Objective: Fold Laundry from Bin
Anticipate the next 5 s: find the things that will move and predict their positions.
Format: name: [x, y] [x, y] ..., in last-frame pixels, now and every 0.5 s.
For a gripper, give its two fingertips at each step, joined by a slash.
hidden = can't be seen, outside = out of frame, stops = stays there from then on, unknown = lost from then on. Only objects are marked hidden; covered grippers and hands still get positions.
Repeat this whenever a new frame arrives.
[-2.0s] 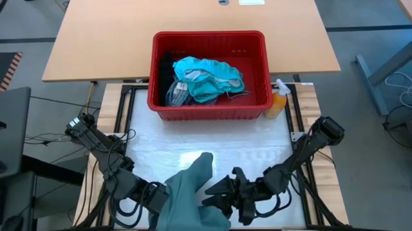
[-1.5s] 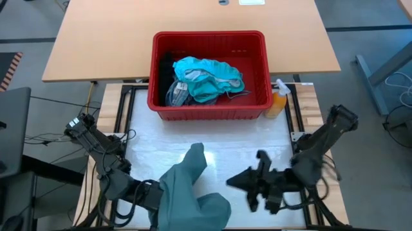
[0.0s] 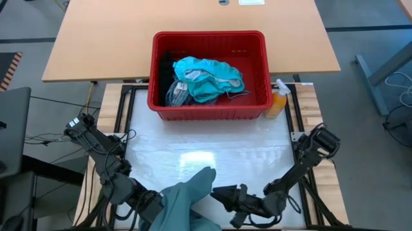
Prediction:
dark teal T-shirt: [183, 208] [182, 207] [186, 206] [193, 201] [188, 201] [183, 203] [193, 203] [187, 209] [187, 208] [188, 208] [192, 207]
robot's left gripper: outside outside outside outside outside [188, 226]/[188, 226] [195, 226]/outside outside outside outside [197, 224]/[193, 230]
robot's right gripper: [209, 193]/[212, 187] [202, 175]/[205, 168] [210, 183]/[220, 173] [237, 167]/[248, 152] [259, 120]/[271, 106] [265, 165]/[262, 146] [230, 188]/[232, 174] [216, 203]/[222, 192] [222, 220]/[226, 208] [209, 219]/[211, 205] [204, 214]/[205, 210]

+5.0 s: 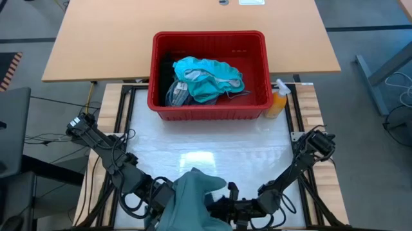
dark teal T-shirt: [192, 207] [198, 202] [211, 177] [218, 139] [206, 171] [202, 179] [200, 172] [197, 164] stops
robot's left gripper: [197, 224]/[193, 230] [194, 228]/outside [214, 190]/[212, 197] [222, 129]/[221, 135] [223, 198]/[222, 203] [204, 174]/[205, 179] [179, 141]/[181, 145] [197, 140]/[198, 144] [231, 143]/[231, 148] [217, 147]/[219, 154] [200, 162]/[202, 169]
robot's right gripper: [204, 214]/[205, 210] [239, 195]/[239, 194] [254, 153]/[255, 153] [263, 104]/[263, 103] [242, 153]/[241, 152] [210, 142]/[210, 141] [204, 134]/[205, 127] [240, 177]/[237, 166] [250, 204]/[248, 193] [251, 204]/[249, 193] [239, 199]/[237, 188]

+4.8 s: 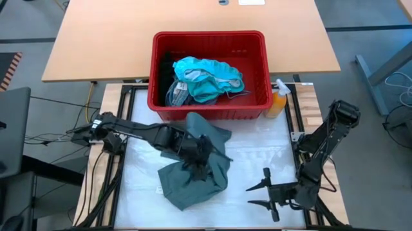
dark teal T-shirt: [195, 163] [195, 163] [195, 163] [194, 163] [192, 163] [192, 163] [192, 163] [201, 164] [218, 164] stops
robot's left gripper: [205, 157]/[207, 164] [200, 164]/[201, 171] [195, 169]/[195, 177] [178, 181]/[176, 189] [188, 197]/[185, 205] [192, 194]/[190, 203] [186, 199]/[184, 207] [167, 203]/[166, 211] [162, 193]/[161, 201] [206, 206]/[204, 216] [210, 214]/[207, 223]
robot's right gripper: [248, 202]/[246, 191] [217, 204]/[216, 193] [213, 149]/[218, 141] [241, 143]/[247, 137] [227, 184]/[229, 174] [200, 193]/[202, 180] [200, 172]/[200, 171] [234, 136]/[234, 136] [257, 142]/[257, 142] [260, 153]/[260, 152] [266, 148]/[270, 139]

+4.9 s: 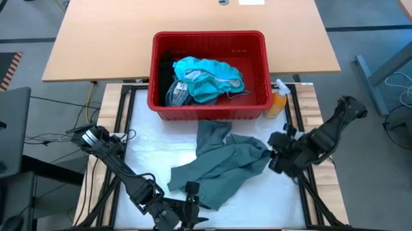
dark teal T-shirt: [218, 164] [220, 164] [220, 164] [220, 164] [219, 168] [218, 174] [217, 179] stops
robot's left gripper: [210, 210]/[209, 219] [202, 213]/[201, 222] [196, 209]/[194, 217] [194, 205]/[193, 212] [197, 200]/[196, 208] [190, 181]/[189, 190] [184, 164]/[183, 174] [186, 147]/[189, 157] [201, 155]/[204, 169] [203, 162]/[205, 169] [201, 156]/[201, 157]
robot's right gripper: [265, 150]/[268, 142] [255, 179]/[253, 167] [228, 218]/[224, 208] [225, 210]/[220, 204] [216, 191]/[214, 187] [209, 176]/[209, 176] [233, 161]/[233, 161] [236, 176]/[235, 175] [235, 172]/[235, 171] stops

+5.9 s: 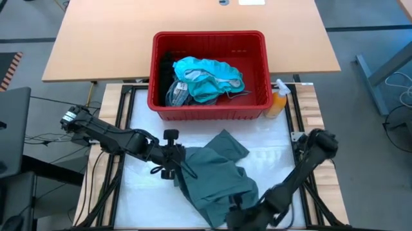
dark teal T-shirt: [216, 180] [217, 180] [217, 180] [217, 178] [220, 173] [222, 158] [214, 167] [208, 171] stops
robot's left gripper: [184, 155]/[184, 155] [183, 159]/[183, 159] [183, 164]/[183, 164] [184, 160]/[184, 160] [188, 176]/[188, 176] [195, 113]/[195, 113] [182, 164]/[182, 164] [197, 175]/[197, 175] [198, 176]/[198, 176] [199, 182]/[199, 182] [203, 182]/[203, 182]
robot's right gripper: outside/[223, 220] [218, 230]/[216, 218] [222, 224]/[220, 216] [233, 219]/[233, 218] [251, 195]/[250, 193] [261, 107]/[262, 106] [249, 177]/[248, 175] [211, 180]/[211, 178] [202, 176]/[201, 174] [200, 172]/[199, 169] [203, 182]/[199, 170]

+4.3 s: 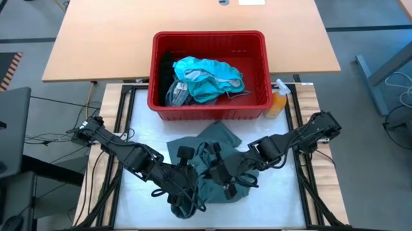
dark teal T-shirt: [210, 169] [210, 169] [211, 169] [212, 170] [217, 175] [217, 175] [217, 175] [217, 175] [217, 174] [214, 173] [213, 174]
robot's left gripper: [198, 180]/[198, 180] [202, 182]/[202, 182] [206, 180]/[206, 180] [204, 181]/[204, 181] [193, 174]/[192, 183] [186, 182]/[189, 191] [191, 162]/[197, 172] [194, 160]/[201, 173] [195, 165]/[197, 168] [185, 172]/[186, 172] [182, 175]/[182, 175]
robot's right gripper: [201, 174]/[200, 172] [201, 177]/[199, 168] [203, 189]/[198, 178] [203, 186]/[200, 179] [207, 181]/[207, 181] [200, 168]/[200, 168] [201, 169]/[201, 169] [201, 168]/[201, 167] [198, 169]/[198, 167] [213, 181]/[212, 170] [237, 223]/[231, 212]

